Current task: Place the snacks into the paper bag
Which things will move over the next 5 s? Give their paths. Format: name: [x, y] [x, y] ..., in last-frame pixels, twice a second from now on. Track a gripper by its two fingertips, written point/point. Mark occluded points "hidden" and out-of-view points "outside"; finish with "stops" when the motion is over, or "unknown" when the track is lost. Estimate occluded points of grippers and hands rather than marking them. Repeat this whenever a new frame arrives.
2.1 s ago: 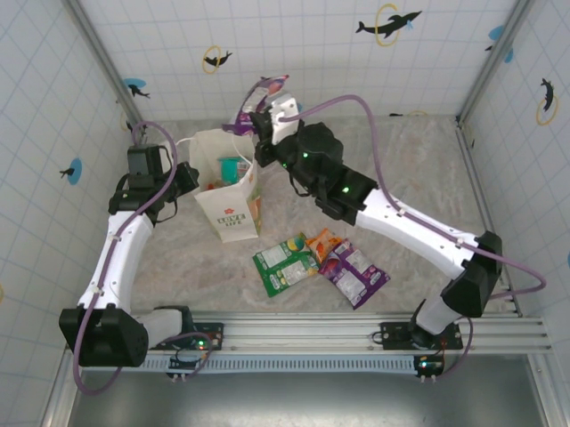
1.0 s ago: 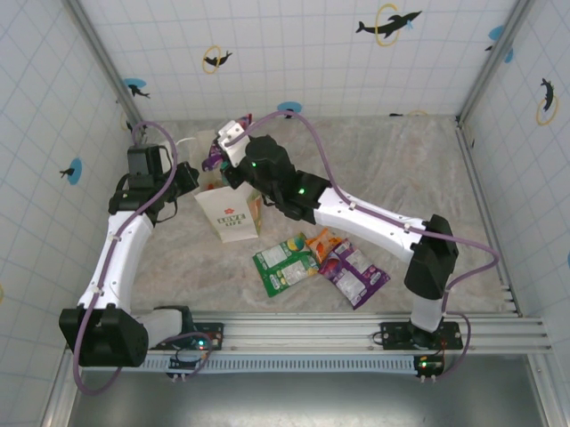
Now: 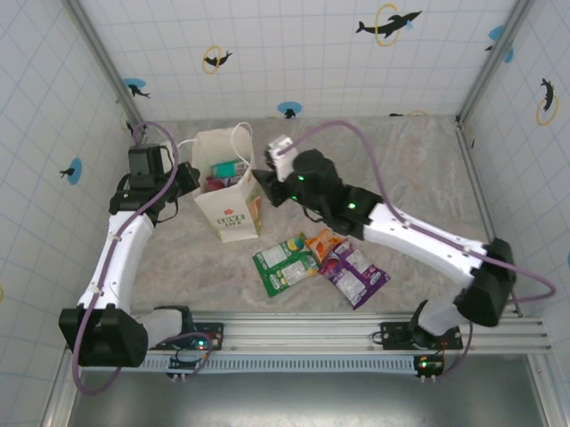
purple snack pouch: [354, 273] [354, 273] [350, 277] [346, 280] [342, 284] [348, 268] [349, 239] [327, 193] [277, 155] [227, 117] [211, 119]
robot's left gripper: [196, 174]/[199, 172] [195, 173]/[199, 171] [197, 175]/[200, 174] [197, 175]/[200, 174] [197, 175]/[200, 174] [197, 175]/[200, 174] [197, 175]/[200, 174] [197, 175]/[200, 174] [197, 176]/[201, 174] [191, 168]/[198, 164] [185, 161]/[187, 161]
robot's right gripper: [254, 172]/[266, 163] [333, 226]/[348, 226] [370, 250]/[385, 256] [364, 273]/[378, 279] [349, 281]/[359, 285] [355, 277]/[357, 278] [363, 240]/[365, 241] [340, 186]/[342, 187] [268, 132]/[271, 131] [233, 122]/[236, 122] [222, 128]/[225, 128]

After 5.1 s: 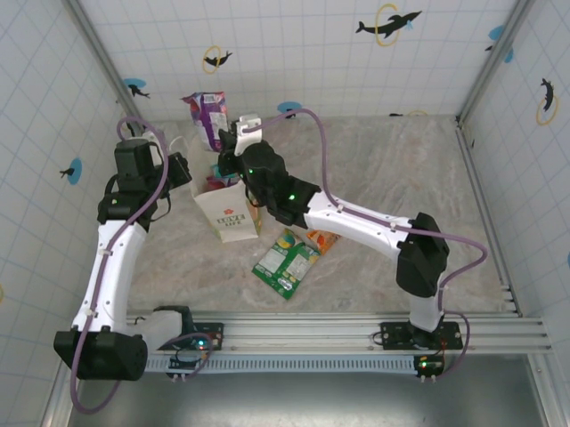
purple snack pouch: [209, 121] [208, 130] [219, 159] [226, 177] stops
small orange snack packet: [323, 237] [323, 237] [323, 237] [323, 237] [323, 237] [322, 236] [313, 231] [307, 226] [305, 226] hidden hidden
robot's left gripper: [185, 161]/[186, 161] [186, 161]/[186, 161] [185, 161]/[186, 161] [182, 170]/[191, 166] [183, 179]/[193, 174] stops
robot's right gripper: [222, 132]/[225, 131] [219, 139]/[223, 138] [215, 135]/[228, 133] [265, 160]/[280, 157] [320, 213]/[335, 217] [325, 235]/[341, 242] [311, 230]/[327, 236] [292, 202]/[311, 204] [293, 218]/[311, 216] [295, 217]/[306, 216] [301, 214]/[302, 214]

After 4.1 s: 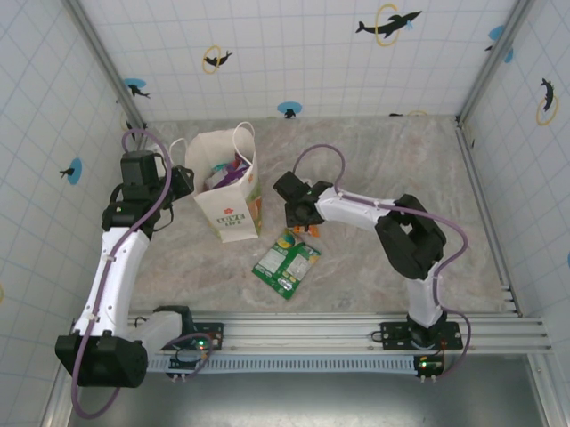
small orange snack packet: [305, 227] hidden hidden hidden [244, 142] [203, 142] [207, 159] [210, 176] stops
robot's left gripper: [182, 177]/[192, 172] [182, 177]/[192, 173] [182, 177]/[192, 173] [182, 177]/[192, 173] [182, 174]/[191, 170] [181, 173]/[190, 169] [181, 177]/[191, 173] [180, 180]/[191, 175] [179, 195]/[192, 189] stops
robot's right gripper: [293, 217]/[309, 216] [297, 218]/[306, 216] [301, 213]/[301, 213] [287, 173]/[288, 173] [246, 139]/[247, 138] [202, 139]/[203, 138] [203, 141]/[214, 136] [246, 179]/[258, 173] [302, 247]/[315, 251] [305, 270]/[315, 277] [296, 269]/[304, 275]

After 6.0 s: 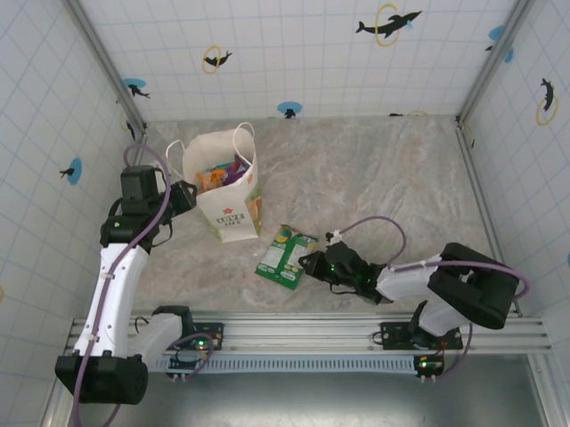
green snack pouch: [287, 256] [300, 251] [304, 220] [289, 165] [259, 112] [227, 94] [211, 102] [208, 123] [208, 142] [213, 156] [214, 159]
robot's left gripper: [182, 194]/[195, 188] [183, 192]/[196, 187] [183, 188]/[196, 182] [184, 184]/[196, 178] [183, 179]/[196, 173] [182, 173]/[194, 167] [175, 164]/[188, 157] [169, 152]/[183, 146] stops
robot's right gripper: [300, 259]/[302, 260] [310, 250]/[311, 250] [307, 219]/[308, 219] [293, 166]/[295, 166] [266, 119]/[269, 118] [232, 99]/[234, 97] [217, 115]/[219, 114] [216, 130]/[218, 129] [208, 145]/[210, 144] [216, 155]/[218, 154] [217, 157]/[219, 156]

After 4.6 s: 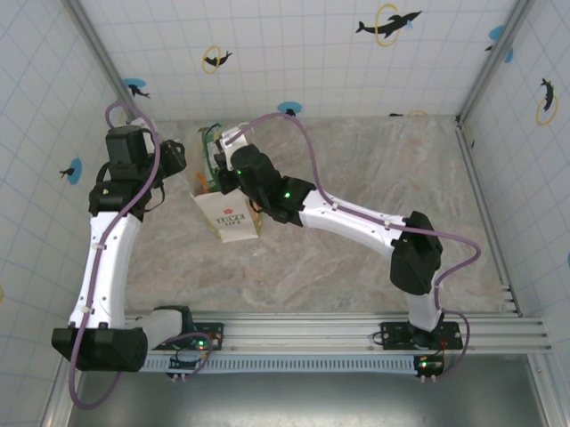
white paper bag: [224, 184] [224, 184] [224, 184] [224, 184] [224, 184] [224, 184] [224, 184] [224, 184] [226, 183] [232, 173] [279, 176]
small orange snack packet: [208, 183] [208, 183] [208, 185] [208, 185] [208, 185] [208, 185] [208, 185] [208, 185] [208, 184] [214, 174] [262, 174]
green snack pouch: [214, 158] [214, 159] [222, 167] [225, 169] [226, 169] [227, 169] [227, 169] [227, 169] [229, 168] [234, 160] [283, 162]
robot's left gripper: [169, 153]/[182, 147] [169, 153]/[183, 147] [171, 153]/[184, 147] [172, 148]/[187, 140] [168, 144]/[182, 134] [167, 145]/[179, 136] [167, 146]/[175, 140] [171, 143]/[171, 143] [177, 139]/[177, 139] [206, 127]/[206, 127] [249, 124]/[249, 124]
robot's right gripper: [217, 157]/[219, 156] [216, 157]/[218, 156] [212, 158]/[223, 153] [226, 131]/[241, 126] [250, 124]/[261, 125] [235, 132]/[245, 134] [230, 127]/[238, 129] [231, 127]/[235, 128] [233, 126]/[234, 126] [250, 116]/[250, 116] [290, 108]/[290, 108]

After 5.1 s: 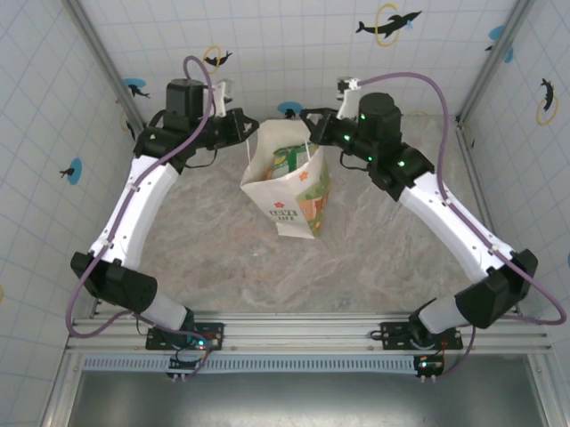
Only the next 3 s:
white paper bag: [289, 177] [297, 189] stops
small orange snack packet: [272, 174] [279, 186] stops
green snack pouch: [292, 164] [302, 177] stops
robot's left gripper: [258, 125]/[258, 125] [272, 137]/[275, 137] [238, 123]/[262, 117] [160, 168]/[190, 153] [155, 238]/[183, 224] [159, 223]/[189, 213] [157, 226]/[186, 215]
robot's right gripper: [302, 112]/[302, 112] [329, 143]/[332, 144] [340, 138]/[353, 141] [382, 163]/[409, 171] [401, 213]/[428, 225] [399, 219]/[428, 226] [393, 219]/[424, 223]

